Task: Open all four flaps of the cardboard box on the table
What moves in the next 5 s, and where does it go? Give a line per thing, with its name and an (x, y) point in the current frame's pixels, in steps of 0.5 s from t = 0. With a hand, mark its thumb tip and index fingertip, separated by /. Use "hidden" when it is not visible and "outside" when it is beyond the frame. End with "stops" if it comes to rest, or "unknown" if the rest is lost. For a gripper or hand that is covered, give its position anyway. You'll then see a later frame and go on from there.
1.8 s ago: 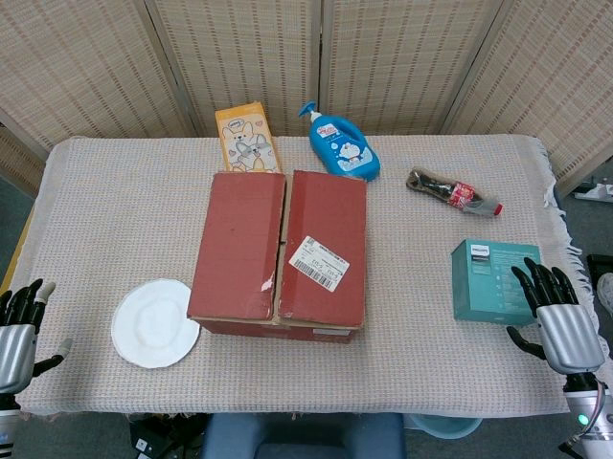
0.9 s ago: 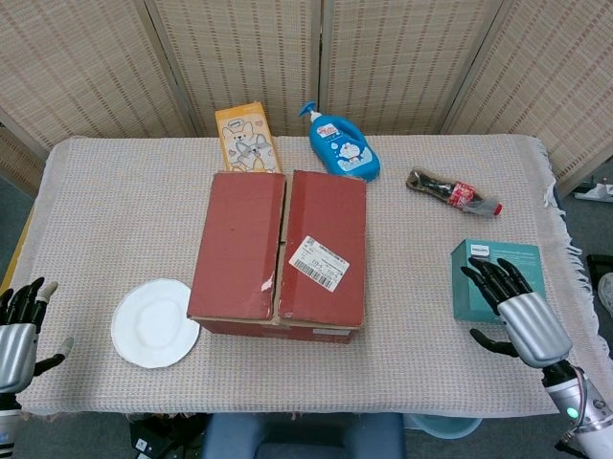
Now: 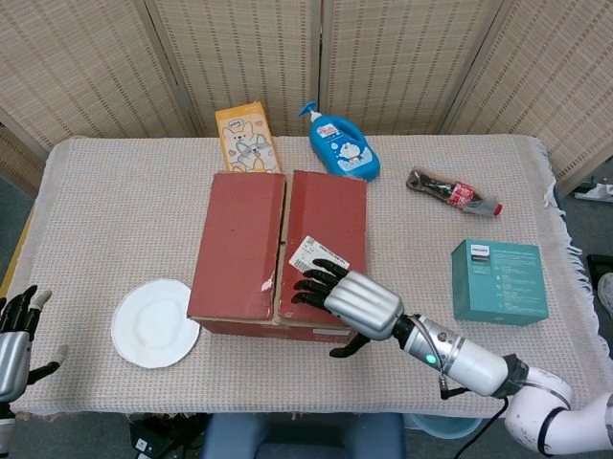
red cardboard box: (279, 255) (279, 255) (279, 255) (279, 255) (280, 255) (288, 255) (296, 256) (295, 256) (295, 256) (292, 257) (289, 257)
left hand: (65, 348)/(49, 293) (63, 349)/(46, 294) (61, 350)/(43, 295) (62, 347)/(45, 292) (67, 338)/(53, 283) (99, 316)/(96, 261) (166, 306)/(181, 252) (242, 324)/(273, 274) (261, 329)/(291, 283) (257, 324)/(280, 282) (242, 311)/(258, 268)
right hand: (331, 354)/(292, 300) (299, 346)/(260, 298) (296, 337)/(266, 297) (305, 333)/(282, 297) (339, 328)/(324, 290) (395, 329)/(388, 288) (441, 333)/(442, 292) (453, 333)/(455, 294) (457, 330)/(460, 291) (460, 328)/(464, 290) (464, 327)/(468, 289)

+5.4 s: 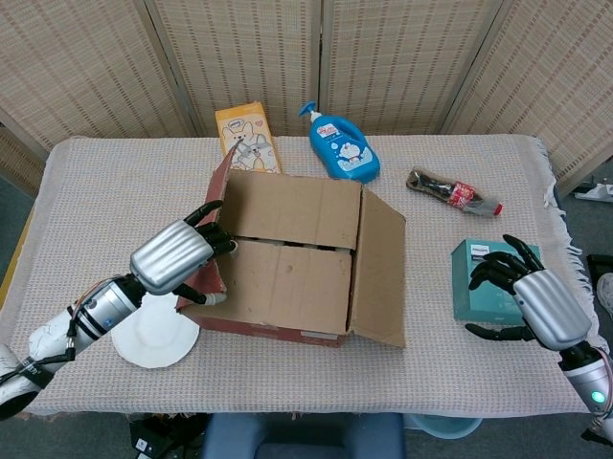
left hand: (224, 297)/(236, 250) (182, 274)/(184, 231) (161, 269)/(161, 225) (168, 286)/(171, 242) (178, 305)/(185, 260) (178, 305)/(184, 259) (178, 304)/(184, 260) (175, 306)/(181, 262) (171, 306)/(176, 262) stops
right hand: (466, 326)/(470, 288) (461, 325)/(465, 286) (441, 315)/(432, 268) (398, 287)/(377, 233) (349, 257)/(325, 202) (329, 247)/(308, 191) (326, 217)/(311, 159) (348, 166)/(341, 105) (359, 157)/(355, 95) (357, 203)/(346, 138) (350, 270)/(332, 210)

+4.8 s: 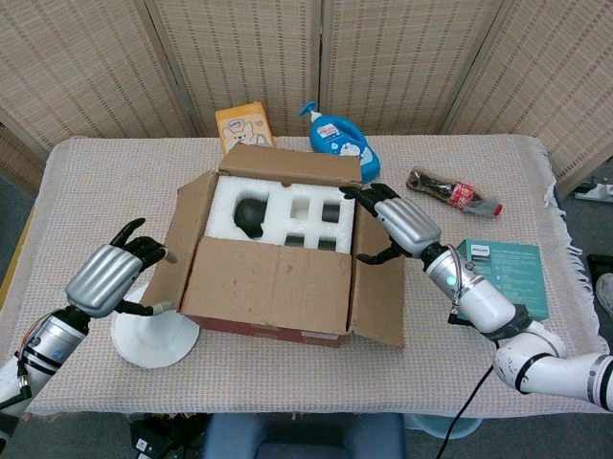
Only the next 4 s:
red cardboard box: (278, 252) (278, 252) (278, 252) (278, 252) (278, 252) (277, 256) (275, 265) stops
left hand: (170, 305)/(175, 261) (171, 306)/(174, 263) (168, 306)/(171, 262) (168, 305)/(172, 262) (160, 299)/(162, 255) (149, 289)/(148, 245) (143, 286)/(141, 243) (115, 288)/(114, 238) (87, 303)/(78, 254)
right hand: (358, 256)/(340, 189) (337, 290)/(321, 240) (326, 295)/(312, 246) (324, 298)/(311, 247) (326, 304)/(308, 250) (349, 360)/(299, 303) (364, 403)/(296, 340) (386, 358)/(347, 287) (460, 322)/(458, 250)

